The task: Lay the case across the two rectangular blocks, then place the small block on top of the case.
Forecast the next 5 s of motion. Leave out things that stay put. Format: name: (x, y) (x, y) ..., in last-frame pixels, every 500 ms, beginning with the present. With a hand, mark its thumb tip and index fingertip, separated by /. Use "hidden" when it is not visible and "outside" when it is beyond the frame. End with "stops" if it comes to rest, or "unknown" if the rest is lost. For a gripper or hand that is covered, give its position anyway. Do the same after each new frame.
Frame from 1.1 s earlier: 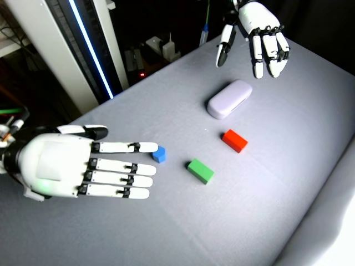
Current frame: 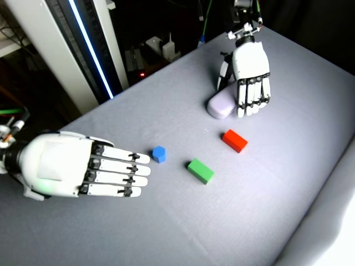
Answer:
lavender case: (230, 99) (225, 94) (231, 105) (225, 136) (223, 140) (222, 145) (220, 150) stops
left robot hand: (113, 146)/(149, 160) (113, 146)/(149, 159) (114, 146)/(151, 160) (117, 145)/(158, 156) (118, 144)/(158, 155) (119, 144)/(159, 153) (120, 144)/(159, 152) (132, 145)/(166, 147) (144, 146)/(172, 142) (151, 148)/(174, 141) (153, 150)/(169, 146)
right robot hand: (220, 91)/(241, 116) (219, 86)/(237, 109) (225, 96)/(250, 122) (218, 123)/(242, 155) (216, 127)/(241, 159) (214, 131)/(241, 163) (211, 135)/(240, 167) (212, 111)/(245, 132) (213, 88)/(250, 97) (215, 73)/(254, 74) (216, 71)/(257, 69)

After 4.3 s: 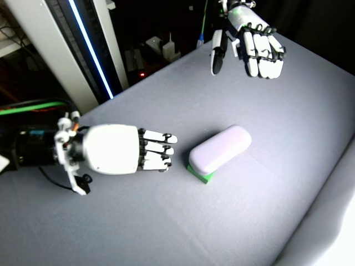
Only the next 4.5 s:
left robot hand: (151, 147)/(176, 140) (152, 149)/(171, 144) (154, 152)/(166, 149) (154, 152)/(164, 150) (172, 135)/(186, 128) (208, 138)/(220, 133) (206, 152)/(222, 146) (199, 145)/(232, 135) (178, 125)/(222, 106) (161, 108)/(214, 83)
right robot hand: (214, 74)/(254, 76) (216, 72)/(256, 71) (217, 70)/(258, 66) (219, 70)/(259, 66) (217, 69)/(258, 69) (220, 69)/(260, 68) (217, 69)/(257, 70) (217, 67)/(257, 68) (218, 59)/(263, 57) (219, 53)/(268, 49)

